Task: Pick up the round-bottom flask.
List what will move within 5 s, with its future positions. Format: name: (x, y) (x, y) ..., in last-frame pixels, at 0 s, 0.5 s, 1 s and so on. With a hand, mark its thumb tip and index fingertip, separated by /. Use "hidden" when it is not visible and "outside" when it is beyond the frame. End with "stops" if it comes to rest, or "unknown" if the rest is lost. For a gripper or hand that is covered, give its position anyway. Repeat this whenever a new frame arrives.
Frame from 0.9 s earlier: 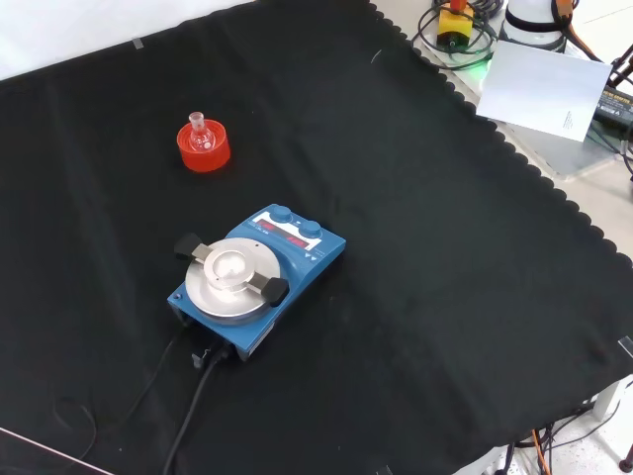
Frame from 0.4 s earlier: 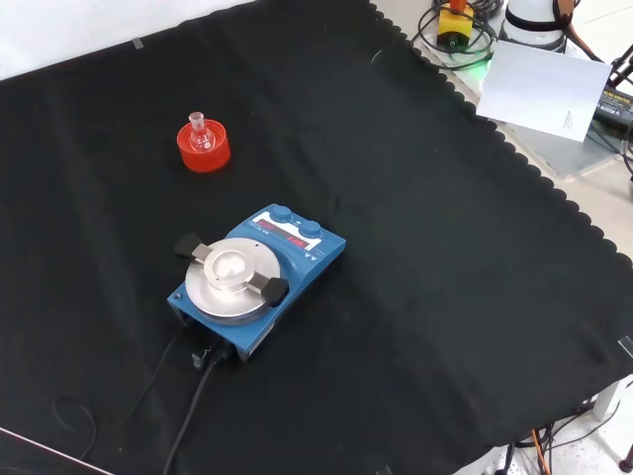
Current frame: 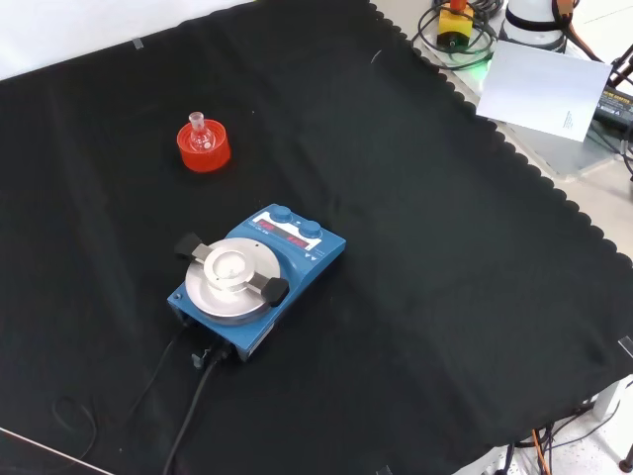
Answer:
white robot hand: outside outside outside (269, 15)/(214, 2) (245, 35)/(192, 22) (231, 36)/(178, 21) (212, 68)/(161, 58) (210, 78)/(161, 71) (208, 89)/(160, 83) (207, 99)/(159, 95) (209, 105)/(165, 102)

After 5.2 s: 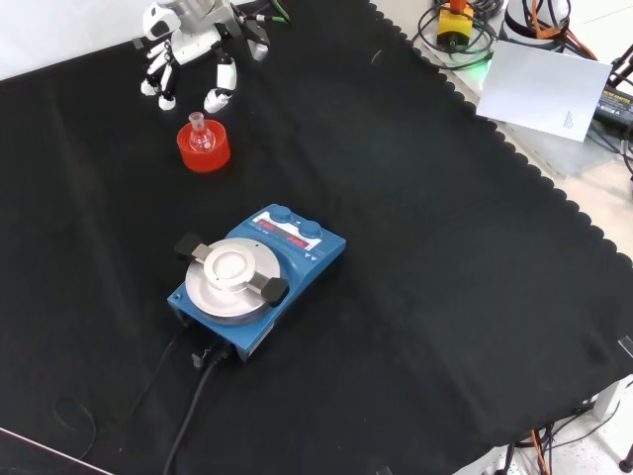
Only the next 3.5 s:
round-bottom glass flask: (201, 135) (201, 135) (201, 135) (201, 135) (201, 135) (200, 133) (198, 121) (196, 103)
white robot hand: (210, 108)/(167, 105) (209, 112)/(170, 109) (211, 117)/(171, 114) (211, 122)/(174, 118) (210, 125)/(179, 122) (208, 127)/(186, 122) (207, 117)/(185, 111) (204, 99)/(182, 93)

